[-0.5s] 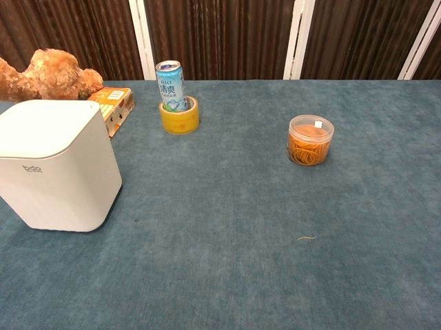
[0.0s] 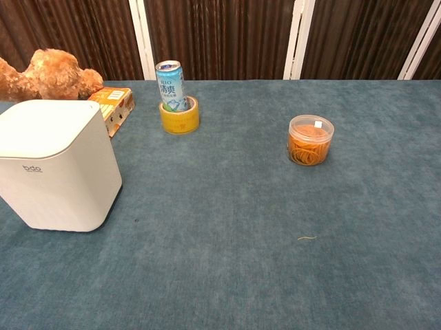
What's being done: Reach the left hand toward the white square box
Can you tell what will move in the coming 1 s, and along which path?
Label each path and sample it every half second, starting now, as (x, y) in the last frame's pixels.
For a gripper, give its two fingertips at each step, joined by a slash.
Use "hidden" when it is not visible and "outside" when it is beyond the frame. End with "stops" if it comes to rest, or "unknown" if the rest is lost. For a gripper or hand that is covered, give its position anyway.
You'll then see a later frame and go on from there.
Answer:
white square box lid: (39, 128) (39, 128) (32, 108)
black robot gripper: outside (32, 129)/(32, 131) (10, 98)/(11, 100)

